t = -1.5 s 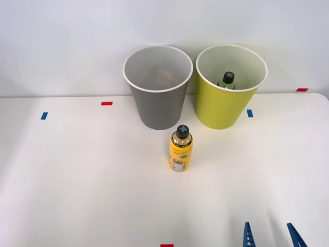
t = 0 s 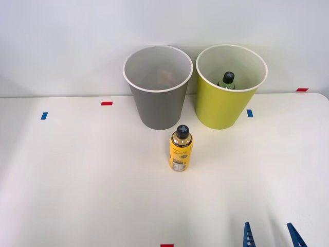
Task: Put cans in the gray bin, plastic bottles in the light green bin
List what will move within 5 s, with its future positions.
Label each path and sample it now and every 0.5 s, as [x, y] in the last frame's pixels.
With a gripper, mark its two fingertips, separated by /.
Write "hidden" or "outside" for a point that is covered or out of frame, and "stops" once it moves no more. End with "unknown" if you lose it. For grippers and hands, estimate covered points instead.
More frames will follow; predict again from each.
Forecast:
robot's right gripper: [249, 225]/[288, 226] [249, 225]/[288, 226] [249, 225]/[288, 226] [246, 229]/[285, 229] [238, 225]/[278, 220] [221, 204]/[259, 195] [194, 178]/[227, 165] [177, 165]/[208, 150] [163, 152]/[193, 137] [162, 150]/[192, 135] [164, 145]/[188, 134]

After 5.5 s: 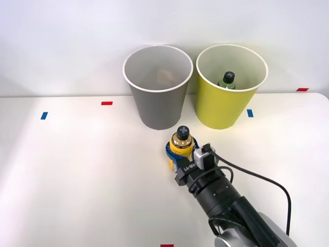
yellow-labeled plastic bottle: [181, 150] [187, 137] [193, 124] [206, 89] [225, 47] [233, 24] [234, 21] [229, 41] [221, 78] [225, 79] [228, 81]
robot's right gripper: [173, 140]/[178, 138] [179, 141]/[184, 139] [184, 120]/[190, 118] [203, 68]/[210, 67] [225, 23]/[232, 23] [232, 4]/[238, 5] [232, 5]/[237, 5] [224, 6]/[243, 6] [214, 13]/[250, 11] [230, 39]/[267, 39] [245, 91]/[283, 91]

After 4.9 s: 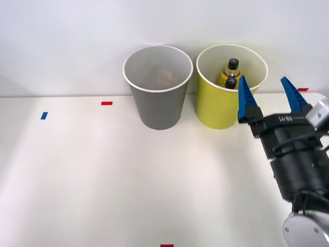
robot's right gripper: [245, 81]/[283, 82] [246, 132]/[288, 128] [252, 154]/[293, 153] [255, 177]/[297, 178] [256, 186]/[297, 187] [250, 191]/[287, 190] [249, 217]/[288, 215] [253, 230]/[295, 230] [244, 231]/[286, 229] stops

